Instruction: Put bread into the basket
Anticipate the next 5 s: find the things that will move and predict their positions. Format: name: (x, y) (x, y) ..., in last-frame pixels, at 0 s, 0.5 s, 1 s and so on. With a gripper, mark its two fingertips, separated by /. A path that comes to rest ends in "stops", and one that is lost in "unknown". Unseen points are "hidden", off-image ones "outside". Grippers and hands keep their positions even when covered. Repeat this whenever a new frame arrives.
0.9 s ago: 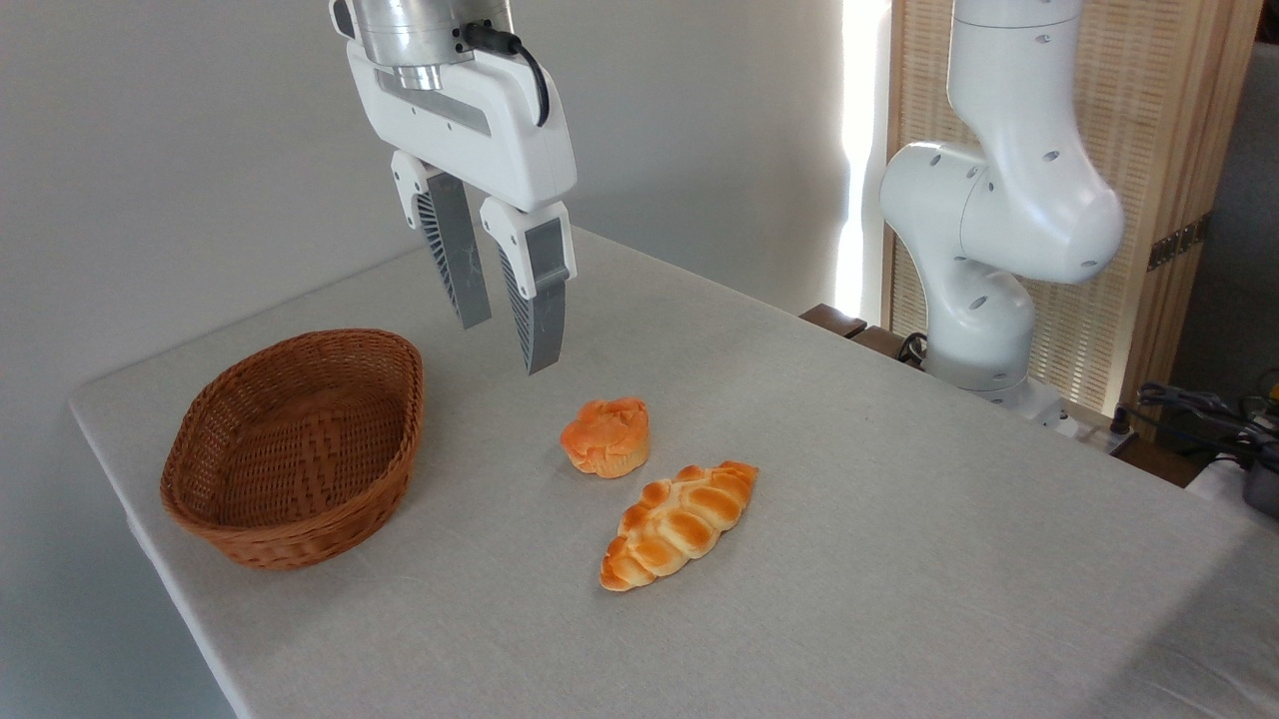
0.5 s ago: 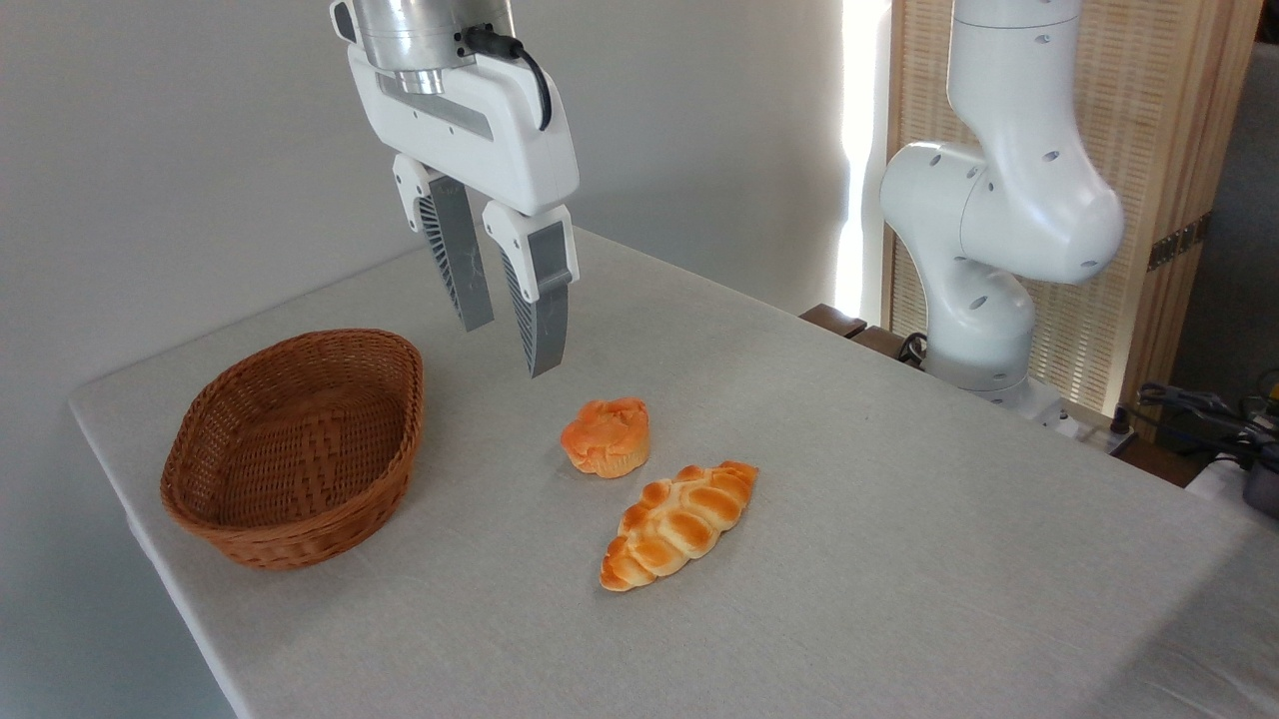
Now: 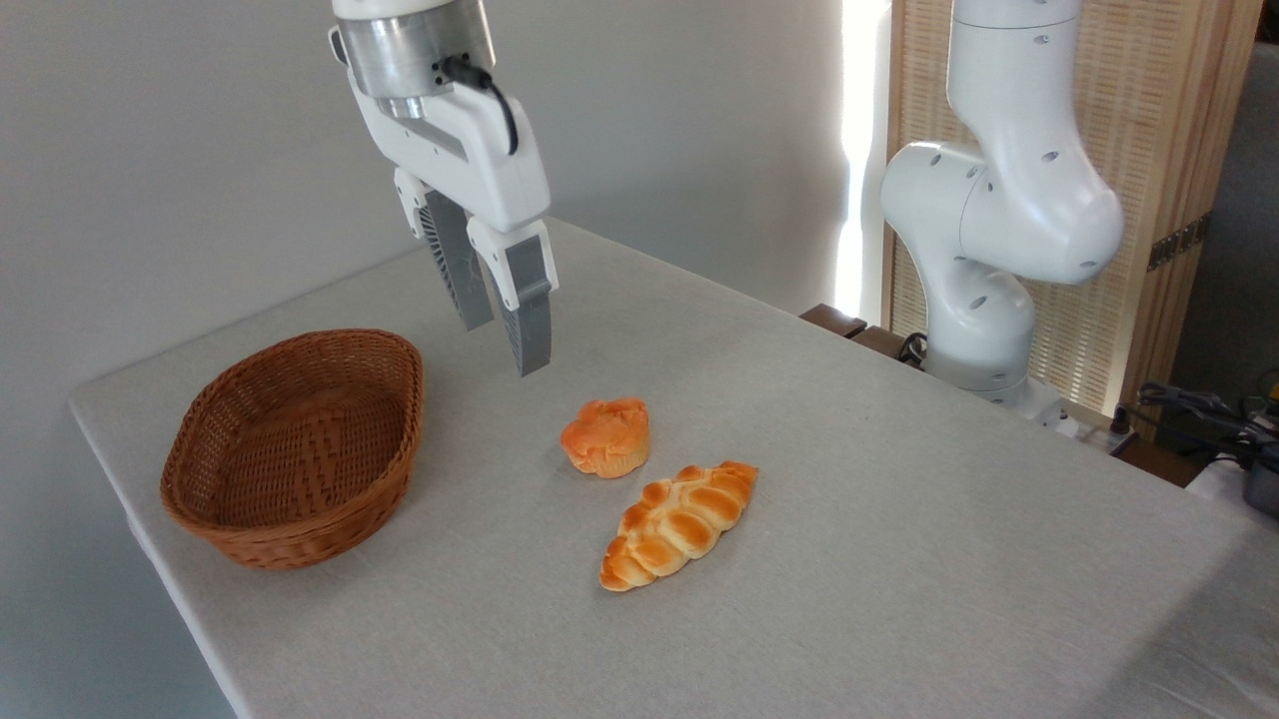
round orange bread bun: (608, 437) (608, 437) (608, 438) (609, 439) (582, 420) (412, 417) (325, 433) (299, 444) (298, 450) (298, 459) (298, 468)
white gripper with gray fingers: (480, 324)/(534, 369) (535, 364)/(582, 409) (569, 394)/(610, 437) (588, 419)/(623, 457) (568, 403)/(594, 433) (391, 402)/(421, 427) (306, 414)/(338, 445) (281, 421)/(318, 458) (316, 401)/(358, 443) (381, 367)/(424, 412) (445, 332)/(490, 382)

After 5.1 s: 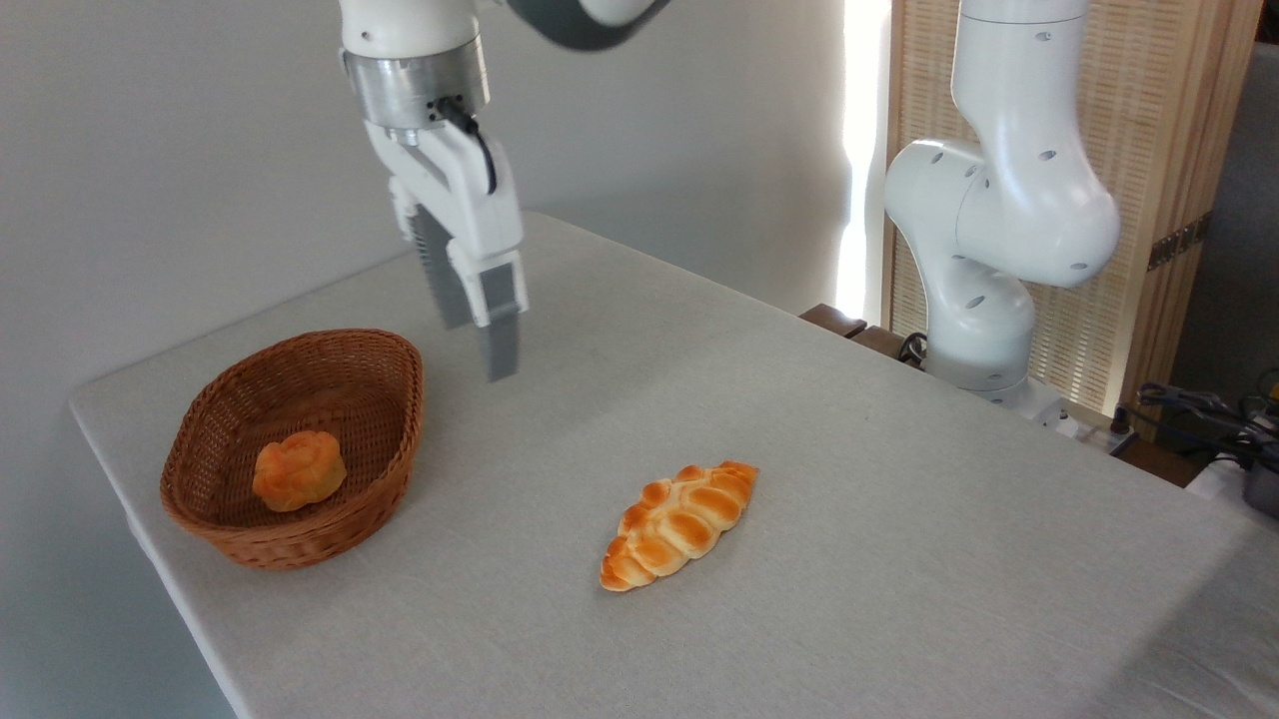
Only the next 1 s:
white gripper with gray fingers: (458, 326)/(504, 375) (486, 334)/(544, 375) (479, 332)/(538, 377)

